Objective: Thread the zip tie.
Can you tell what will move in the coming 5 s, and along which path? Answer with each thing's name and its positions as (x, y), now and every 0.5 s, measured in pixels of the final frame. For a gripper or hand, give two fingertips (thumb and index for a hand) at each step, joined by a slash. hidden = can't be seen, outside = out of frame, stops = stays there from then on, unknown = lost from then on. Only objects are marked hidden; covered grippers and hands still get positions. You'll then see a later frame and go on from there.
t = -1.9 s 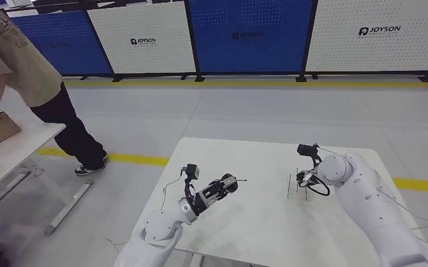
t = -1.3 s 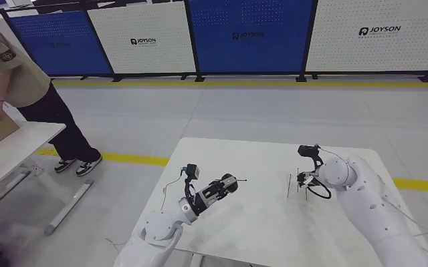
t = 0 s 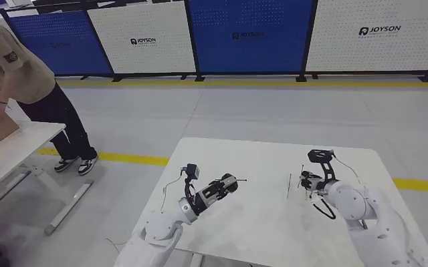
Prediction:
black zip tie: (231, 180) (231, 180) (231, 180) (231, 178) (235, 180) (240, 184) (244, 186) stops
black zip tie: (300, 177) (313, 178) (307, 183) (307, 183) (307, 180) (308, 176) (303, 178) (298, 178) (292, 179) (293, 178) (289, 179)
human hand on the left: (0, 117)/(1, 123) (0, 116)/(1, 122) outside (0, 115)/(1, 122) (0, 117)/(1, 124) (0, 120)/(1, 127) (2, 121)/(0, 128) (3, 122)/(1, 130) (4, 124)/(5, 134) (0, 121)/(1, 127) outside
robot's left gripper: (236, 176)/(236, 176) (236, 176)/(236, 176) (236, 176)/(236, 176) (236, 172)/(236, 171) (242, 177)/(242, 177) (245, 180)/(245, 180) (246, 180)/(246, 180) (251, 185)/(251, 185) stops
robot's right gripper: (299, 177)/(300, 177) (310, 178)/(310, 178) (304, 183)/(304, 183) (304, 183)/(304, 183) (304, 183)/(304, 183) (305, 176)/(305, 176) (297, 179)/(297, 179) (297, 179)/(297, 179) (288, 179)/(288, 179) stops

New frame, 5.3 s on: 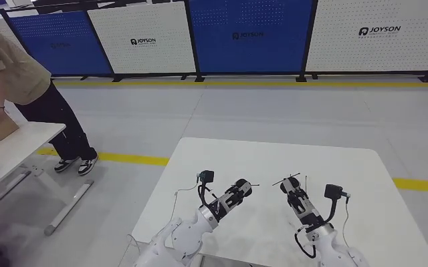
black zip tie: (286, 179) (280, 178) (276, 179) (273, 180) stops
robot's right gripper: (283, 178)/(283, 178) (275, 177)/(275, 177) (272, 178)/(273, 178) stops

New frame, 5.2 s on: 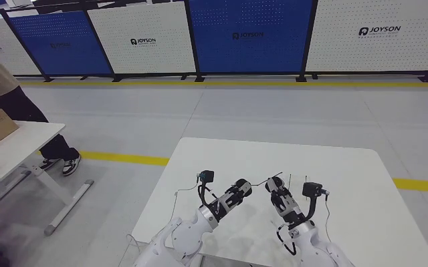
human hand on the left: outside (1, 93)/(3, 101) (0, 118)/(1, 124) (0, 120)/(2, 126) (0, 121)/(2, 127) outside outside outside outside outside outside
robot's left gripper: (250, 182)/(250, 182) (250, 181)/(251, 181) (250, 179)/(250, 179) (250, 179)/(250, 179) (250, 180)/(250, 180) (251, 180)/(251, 180) (252, 181)/(252, 181) (243, 184)/(261, 188) (248, 182)/(260, 185) (254, 183)/(254, 184) (255, 184)/(255, 184)

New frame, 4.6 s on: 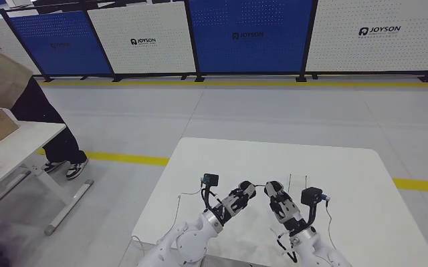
robot's left gripper: (255, 184)/(255, 184) (255, 183)/(255, 183) (253, 182)/(254, 183) (255, 184)/(255, 184) (255, 185)/(256, 185) (255, 184)/(255, 184) (258, 186)/(258, 186) (258, 186)/(258, 186) (258, 187)/(258, 187) (260, 189)/(260, 189) (245, 187)/(263, 193)

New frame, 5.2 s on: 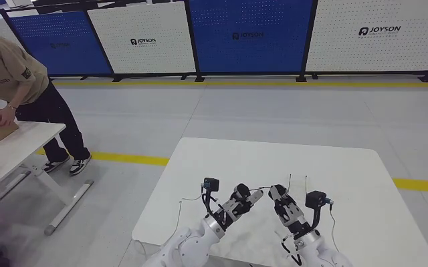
robot's left gripper: (245, 187)/(263, 192) (256, 187)/(256, 187) (255, 186)/(255, 186) (251, 181)/(251, 181) (252, 182)/(253, 182) (254, 183)/(254, 183) (255, 183)/(255, 183) (250, 179)/(250, 179) (252, 181)/(252, 181) (252, 180)/(252, 180) (255, 182)/(255, 182)
robot's right gripper: (270, 186)/(270, 186) (270, 185)/(270, 185) (265, 186)/(268, 185) (263, 196)/(285, 190) (266, 188)/(283, 184) (274, 181)/(274, 181) (270, 182)/(270, 182) (268, 187)/(287, 183) (271, 190)/(295, 188) (263, 195)/(296, 188) (259, 200)/(289, 191)

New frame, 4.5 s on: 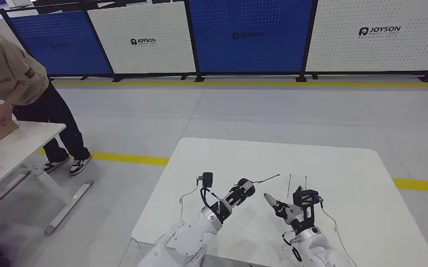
black zip tie: (247, 183) (251, 185) (253, 187) (254, 188) (256, 191) (258, 191) (259, 191) (257, 192) (257, 193) (255, 191) (248, 184)
black zip tie: (265, 180) (269, 182) (271, 184) (273, 186) (276, 188) (274, 189) (270, 190) (268, 191) (262, 193) (258, 191) (254, 185)
robot's left gripper: (252, 180)/(252, 180) (255, 182)/(255, 182) (257, 183)/(257, 183) (260, 186)/(260, 186) (262, 189)/(262, 189) (263, 187)/(263, 187) (265, 187)/(265, 187) (264, 188)/(264, 188) (263, 189)/(264, 189) (263, 188)/(263, 188) (256, 179)/(256, 178)
robot's right gripper: (263, 195)/(296, 188) (259, 200)/(289, 191) (259, 196)/(283, 189) (259, 194)/(272, 189) (262, 192)/(270, 189) (265, 190)/(266, 189) (264, 189)/(265, 189) (261, 192)/(261, 192) (259, 194)/(260, 194) (258, 194)/(258, 194) (266, 189)/(284, 183)

